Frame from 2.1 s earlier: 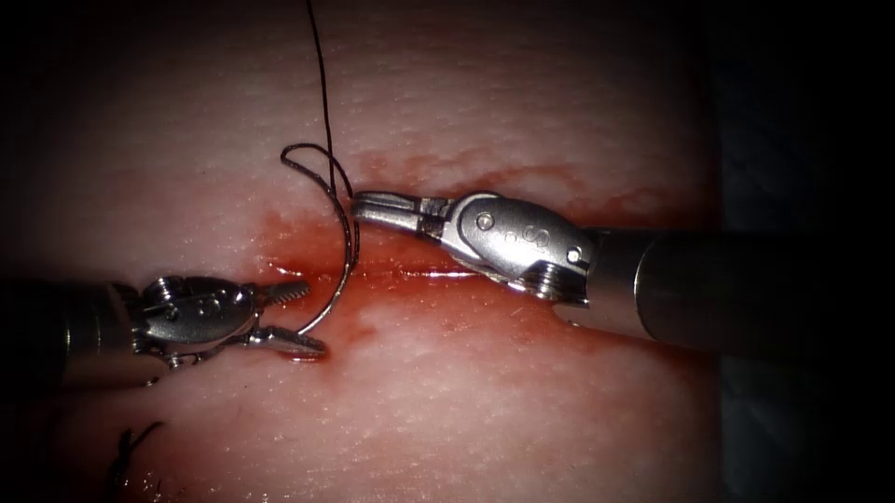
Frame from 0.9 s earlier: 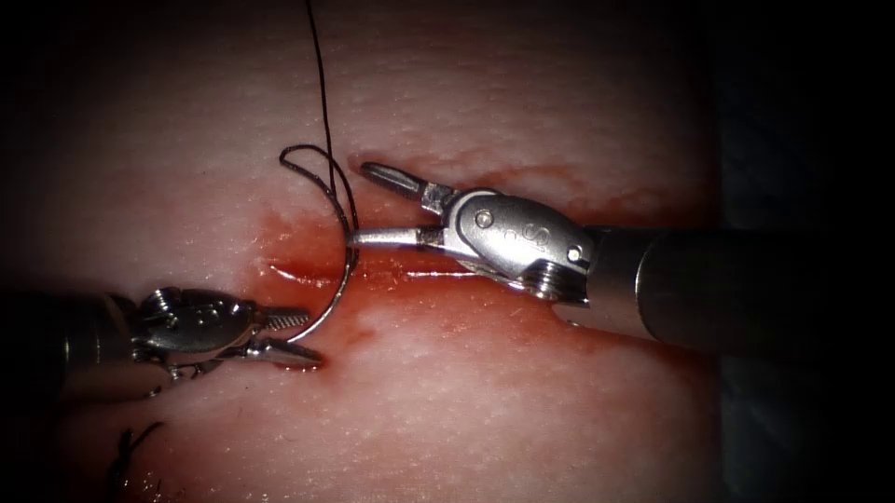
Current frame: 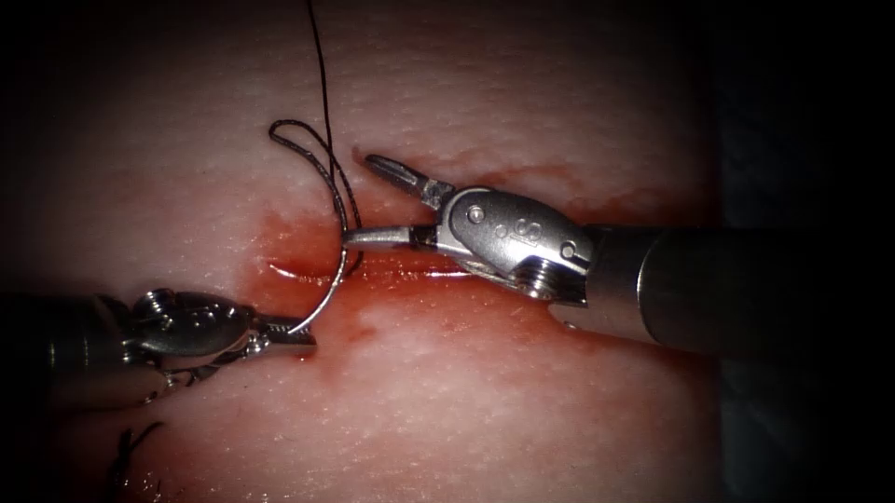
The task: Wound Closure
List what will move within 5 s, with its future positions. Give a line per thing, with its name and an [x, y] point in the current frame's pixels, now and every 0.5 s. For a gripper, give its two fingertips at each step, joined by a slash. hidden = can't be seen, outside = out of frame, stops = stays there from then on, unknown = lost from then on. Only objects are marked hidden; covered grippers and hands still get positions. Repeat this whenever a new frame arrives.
curved suture needle: [341, 232] [322, 218] [332, 213] [356, 213] [368, 220] [373, 222] [403, 212] [428, 201] [455, 207] [452, 169] [451, 152]
black suture thread: [326, 138] [314, 143] [318, 142] [326, 140] [330, 141] [332, 142] [340, 141] [347, 140] [352, 141] [362, 133] [370, 130]
left gripper: [310, 330]/[316, 342] [291, 322]/[296, 337] [291, 319]/[299, 337] [304, 319]/[313, 340] [305, 323]/[312, 344] [299, 317]/[313, 352] [268, 269]/[328, 386] [278, 300]/[331, 420] [299, 250]/[325, 336] [297, 253]/[319, 324] [298, 253]/[317, 311]
right gripper: [365, 159]/[343, 239] [364, 159]/[326, 228] [355, 167]/[308, 226] [350, 175]/[300, 226] [350, 169]/[303, 213] [347, 168]/[329, 185] [380, 142]/[361, 157] [400, 121]/[385, 139] [417, 123]/[406, 145] [418, 84]/[410, 104] [419, 67]/[414, 87]

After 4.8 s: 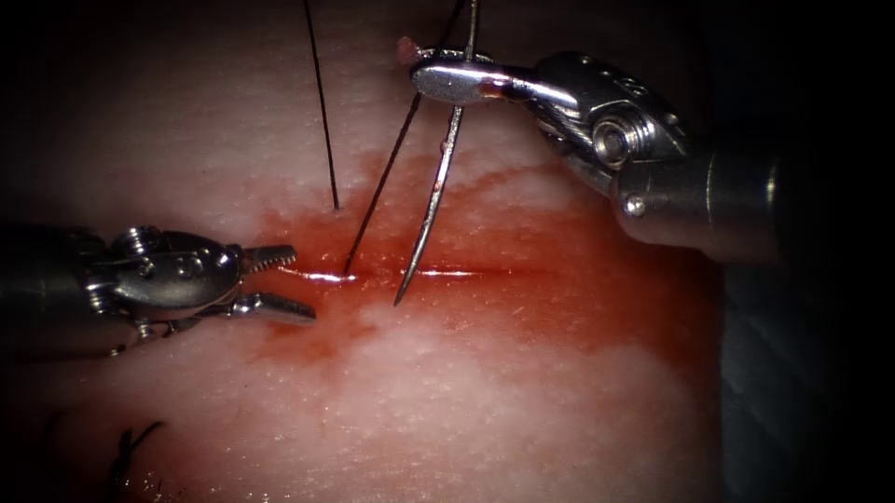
curved suture needle: [449, 144] [455, 167] [460, 182] [465, 186] [474, 256] [461, 318] [454, 351] [429, 236] [418, 198] [390, 188] [375, 196]
black suture thread: [368, 127] [376, 136] [380, 141] [381, 142] [377, 158] [374, 188] [365, 203] [352, 156] [347, 152] [338, 158] [334, 170]
left gripper: [295, 254]/[315, 316] [305, 249]/[322, 300] [316, 260]/[326, 293] [325, 281]/[326, 295] [331, 271]/[331, 280] [316, 267]/[318, 278] [309, 268]/[309, 281] [303, 263]/[302, 277] [299, 263]/[298, 278] stops
right gripper: [418, 57]/[413, 77] [422, 86]/[416, 108] [425, 102]/[420, 126] [431, 105]/[425, 130] [437, 170]/[431, 194] [422, 234]/[416, 258] [415, 268]/[410, 291] [396, 152]/[389, 176] [386, 116]/[379, 140] [361, 97]/[354, 120] [344, 105]/[336, 131]

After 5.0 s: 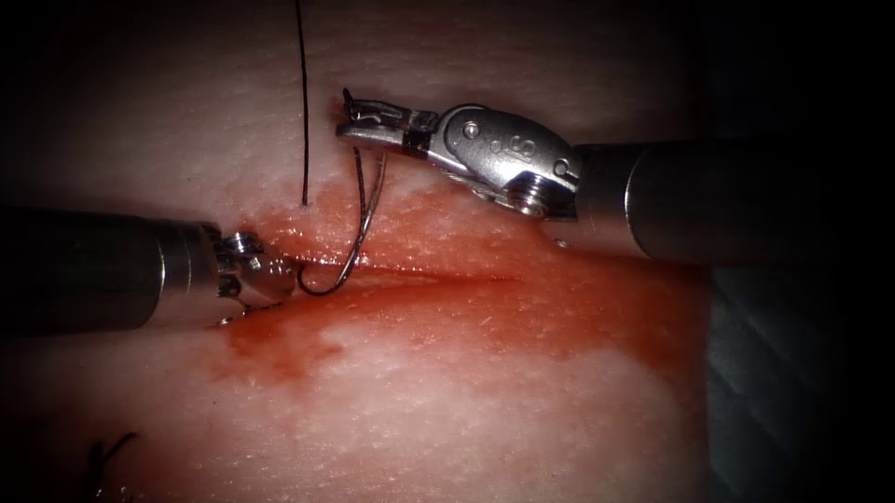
curved suture needle: [375, 196] [350, 216] [341, 222] [332, 230] [318, 247] [303, 263] [315, 251] [319, 243] [322, 231] [324, 224] [329, 218]
black suture thread: [334, 170] [329, 183] [326, 189] [319, 188] [308, 187] [296, 186] [316, 176] [319, 168] [320, 156] [320, 149] [322, 144]
left gripper: [296, 264]/[295, 279] [294, 266]/[293, 281] [294, 268]/[292, 283] [289, 264]/[288, 288] [281, 258]/[281, 295] [273, 251]/[274, 302] [259, 282]/[280, 351] [273, 328]/[289, 380] [280, 374]/[291, 408] [295, 381]/[303, 411] [302, 383]/[310, 409]
right gripper: [344, 105]/[336, 131] [317, 131]/[311, 154] [304, 139]/[297, 161] [296, 150]/[288, 172] [287, 170]/[275, 193] [277, 191]/[263, 214] [284, 177]/[270, 200] [288, 168]/[275, 191] [291, 152]/[278, 176] [296, 140]/[284, 163] [301, 129]/[288, 149]

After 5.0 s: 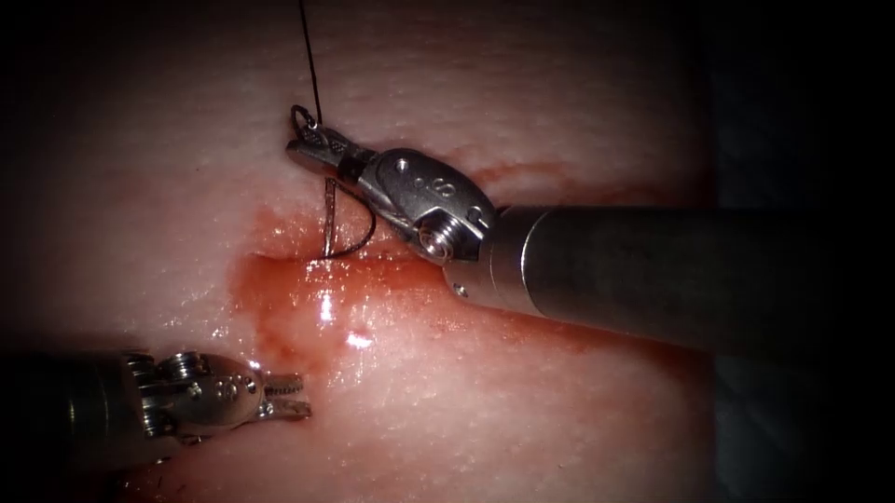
curved suture needle: [329, 218] [330, 214] [329, 212] [329, 210] [328, 213] [326, 220] [319, 234] [308, 250] [296, 270] [293, 278] [292, 284]
black suture thread: [322, 144] [323, 140] [321, 140] [318, 140] [317, 142] [316, 146] [311, 155] [303, 166] [294, 177] [291, 182] [291, 188]
left gripper: [302, 383]/[310, 409] [308, 379]/[316, 405] [305, 379]/[313, 405] [303, 379]/[310, 405] [300, 381]/[307, 406] [297, 384]/[304, 408] [296, 390]/[303, 414] [292, 399]/[299, 422] [289, 408]/[296, 430] [285, 413]/[292, 435] [280, 415]/[287, 438]
right gripper: [301, 129]/[288, 149] [302, 123]/[288, 144] [301, 131]/[289, 149] [300, 138]/[290, 154] [300, 150]/[292, 163] [300, 163]/[293, 174] [291, 185]/[284, 194] [275, 207]/[268, 216] [261, 234]/[254, 243] [258, 247]/[251, 255] [257, 258]/[251, 266]

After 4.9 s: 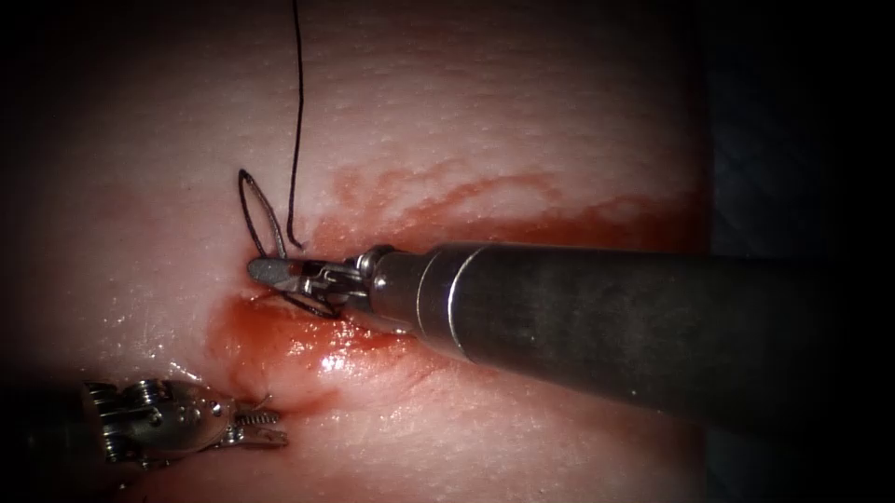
curved suture needle: [289, 286] [301, 274] [292, 251] [301, 246] [310, 245] [320, 260] [310, 277] [303, 289] [308, 283] [308, 261] [310, 253]
black suture thread: [288, 190] [301, 182] [305, 162] [306, 157] [306, 155] [307, 165] [294, 175] [284, 183] [290, 173] [315, 156] [327, 151]
left gripper: [280, 416]/[287, 440] [282, 409]/[289, 432] [281, 394]/[289, 418] [280, 393]/[288, 417] [278, 394]/[286, 417] [277, 399]/[284, 422] [275, 406]/[283, 429] [272, 412]/[280, 435] [274, 408]/[281, 430] [272, 394]/[280, 418] [271, 390]/[280, 414]
right gripper: [255, 260]/[248, 268] [268, 249]/[263, 257] [266, 189]/[246, 208] [271, 182]/[257, 195] [278, 180]/[269, 188] [292, 201]/[284, 208] [284, 233]/[275, 240] [274, 262]/[267, 270] [276, 258]/[269, 266] [287, 207]/[269, 227] [295, 161]/[273, 186]

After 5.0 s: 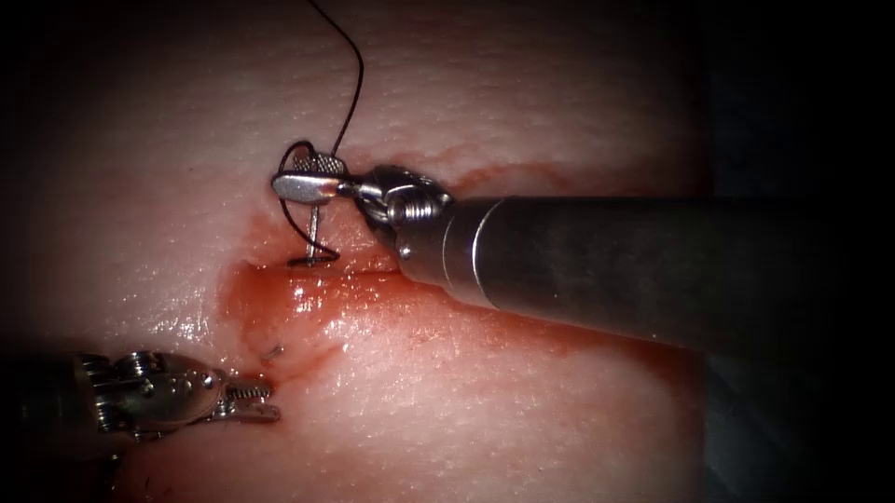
curved suture needle: [310, 253] [320, 253] [329, 275] [318, 289] [306, 303] [310, 296] [310, 273] [313, 261] [315, 260] [316, 266] [320, 276]
black suture thread: [327, 151] [337, 155] [334, 170] [323, 185] [323, 191] [335, 184] [341, 170] [345, 161] [343, 161] [335, 167] [333, 177]
left gripper: [271, 390]/[280, 414] [271, 390]/[280, 412] [270, 397]/[278, 421] [268, 405]/[276, 429] [266, 410]/[274, 433] [267, 407]/[275, 430] [264, 396]/[273, 421] [260, 390]/[268, 414] [257, 388]/[266, 412] stops
right gripper: [295, 161]/[273, 186] [308, 162]/[299, 170] [312, 191]/[305, 198] [298, 218]/[291, 226] [279, 264]/[272, 272] [280, 266]/[273, 275] [292, 207]/[278, 226] [313, 166]/[292, 190] [322, 159]/[299, 184] [311, 177]/[293, 199] [309, 201]/[297, 215]

